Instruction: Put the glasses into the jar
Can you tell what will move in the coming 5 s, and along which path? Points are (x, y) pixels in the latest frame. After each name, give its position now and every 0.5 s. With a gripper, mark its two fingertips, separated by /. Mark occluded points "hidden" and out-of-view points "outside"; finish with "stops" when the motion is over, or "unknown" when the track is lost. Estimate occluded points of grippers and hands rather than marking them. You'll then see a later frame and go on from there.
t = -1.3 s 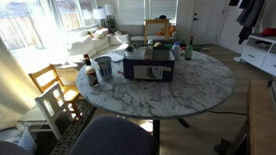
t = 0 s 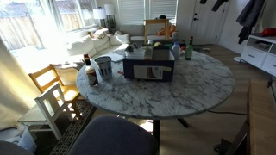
gripper: (213, 12)/(202, 6) (190, 16)/(180, 6) (166, 26)/(154, 17) (159, 32)/(147, 23) (155, 32)/(143, 23) (147, 41)/(136, 32) (142, 46)/(132, 37) (136, 47)/(131, 43) (133, 46)/(132, 45) (133, 45)/(132, 44) (133, 38)/(132, 37)

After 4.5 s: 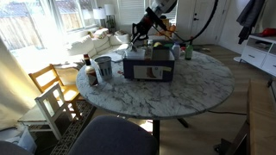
clear-framed sunglasses: (132, 47) (132, 43) (133, 44) (134, 40) (136, 38) (138, 38) (138, 42) (137, 47) (136, 51) (135, 54) (135, 54)
gripper: (133, 45)/(132, 44) (133, 38)/(132, 37) (135, 38)/(133, 37) (132, 34)/(130, 33) (136, 26)/(134, 26) (138, 27)/(136, 27) (142, 32)/(140, 32) (137, 37)/(136, 37) (135, 44)/(130, 43) (135, 35)/(121, 32) (147, 25)/(130, 20)

